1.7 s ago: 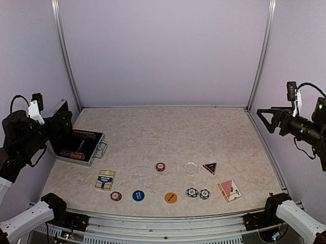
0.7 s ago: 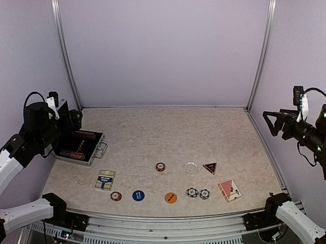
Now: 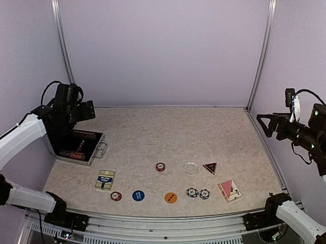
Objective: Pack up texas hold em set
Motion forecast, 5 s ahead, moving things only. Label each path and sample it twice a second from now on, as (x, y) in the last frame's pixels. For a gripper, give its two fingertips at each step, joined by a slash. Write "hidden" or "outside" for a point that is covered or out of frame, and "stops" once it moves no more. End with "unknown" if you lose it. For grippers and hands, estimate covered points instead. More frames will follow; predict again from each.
aluminium poker chip case: (73, 138) (73, 138) (73, 138) (73, 138) (73, 138) (73, 138) (73, 138) (74, 138) (83, 137) (93, 135) (103, 134)
robot's left gripper: (72, 113)/(92, 109) (82, 122)/(101, 120) (88, 131)/(105, 130) (95, 133)/(107, 132) (93, 135)/(104, 134) (96, 136)/(103, 135) (97, 138)/(104, 137) (100, 137)/(104, 137) (107, 136)/(111, 136) (119, 133)/(123, 134) (129, 131)/(133, 131)
robot's right gripper: (257, 116)/(272, 115) (255, 117)/(270, 115) (252, 118)/(266, 116) (252, 119)/(265, 117) (251, 119)/(265, 117) (251, 119)/(264, 117) stops

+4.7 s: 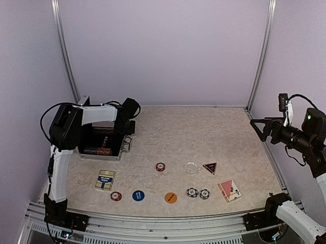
aluminium poker chip case: (99, 135) (108, 134) (116, 133) (123, 133) (126, 133) stops
robot's left gripper: (124, 132)/(128, 132) (136, 130)/(140, 131) (143, 132)/(149, 132) (151, 134)/(157, 134) (154, 133)/(162, 134) (151, 125)/(164, 125) (148, 120)/(165, 120) (146, 116)/(166, 116) (143, 118)/(164, 117) (136, 111)/(158, 108) (124, 111)/(146, 107)
robot's right gripper: (250, 121)/(264, 119) (250, 121)/(263, 120) (249, 121)/(263, 120) (249, 122)/(263, 120) (250, 122)/(263, 120) (249, 123)/(263, 122) (249, 124)/(262, 122) (248, 124)/(262, 122) (247, 123)/(260, 122) stops

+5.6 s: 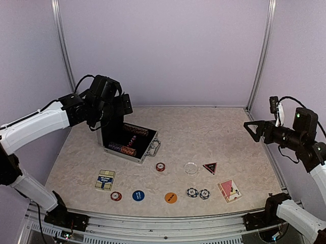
aluminium poker chip case: (126, 133) (126, 133) (126, 133) (126, 133) (128, 135) (131, 141) stops
robot's left gripper: (107, 110)/(129, 103) (89, 111)/(110, 104) (75, 117)/(94, 110) (74, 117)/(93, 112) (74, 123)/(93, 120) (68, 129)/(87, 126) (66, 134)/(84, 130) stops
robot's right gripper: (244, 124)/(257, 124) (244, 124)/(257, 123) (244, 124)/(257, 123) (244, 124)/(257, 123) (246, 124)/(259, 122) (246, 124)/(259, 123) (245, 125)/(258, 123) (234, 125)/(244, 128) (197, 126)/(208, 129) (171, 129)/(183, 131) (148, 139)/(161, 141)

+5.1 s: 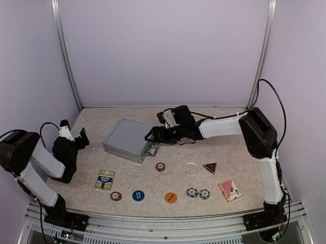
robot's left gripper: (66, 133)/(83, 129) (66, 132)/(83, 128) (66, 132)/(83, 128) (66, 132)/(83, 128) (66, 132)/(83, 128) (66, 132)/(83, 128) (66, 132)/(83, 128) (66, 132)/(83, 128) (66, 132)/(83, 128) (72, 127)/(90, 125) (75, 112)/(94, 115)
robot's right gripper: (146, 138)/(159, 140) (142, 138)/(154, 141) (140, 140)/(152, 143) (140, 139)/(150, 144) (138, 137)/(148, 142) (135, 130)/(145, 135) (127, 121)/(137, 126) (121, 113)/(131, 117) (117, 111)/(126, 114) (115, 112)/(123, 114) (114, 111)/(123, 114)

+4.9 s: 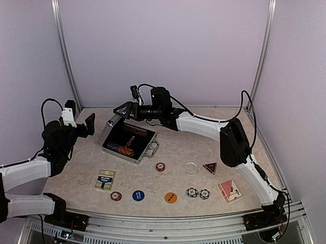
aluminium poker chip case: (127, 138) (127, 138) (127, 138) (127, 136) (125, 134) stops
robot's left gripper: (74, 112)/(94, 114) (87, 123)/(104, 138) (98, 128)/(113, 143) (88, 112)/(107, 121) (81, 108)/(98, 111) (90, 109)/(102, 110) (89, 110)/(98, 110) (89, 111)/(97, 110) (89, 111)/(97, 110) (90, 112)/(99, 111) (92, 114)/(101, 113)
robot's right gripper: (114, 111)/(123, 114) (114, 110)/(123, 113) (114, 111)/(122, 114) (113, 112)/(121, 114) (125, 123)/(138, 122) (148, 135)/(163, 134) (152, 143)/(162, 142) (152, 138)/(160, 136) (155, 141)/(162, 138) (156, 143)/(162, 140) (154, 145)/(158, 142)

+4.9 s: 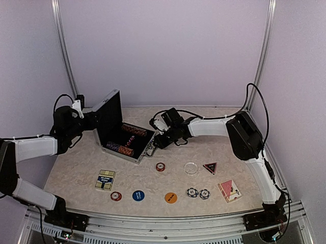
aluminium poker chip case: (123, 132) (126, 131) (130, 131) (145, 127) (156, 125) (159, 124) (159, 124) (160, 124) stops
robot's left gripper: (92, 114)/(100, 113) (93, 115)/(102, 115) (105, 110)/(114, 110) (123, 101)/(133, 101) (137, 95)/(147, 95) (139, 94)/(149, 94) (137, 94)/(148, 93) (137, 97)/(150, 96) (138, 99)/(151, 98) stops
robot's right gripper: (154, 145)/(159, 142) (155, 144)/(157, 143) (162, 146)/(164, 145) (176, 147)/(177, 147) (184, 150)/(186, 150) (178, 155)/(179, 155) (176, 155)/(177, 155) (174, 155)/(177, 156) (170, 151)/(178, 152) (167, 142)/(178, 143) (163, 137)/(179, 137)

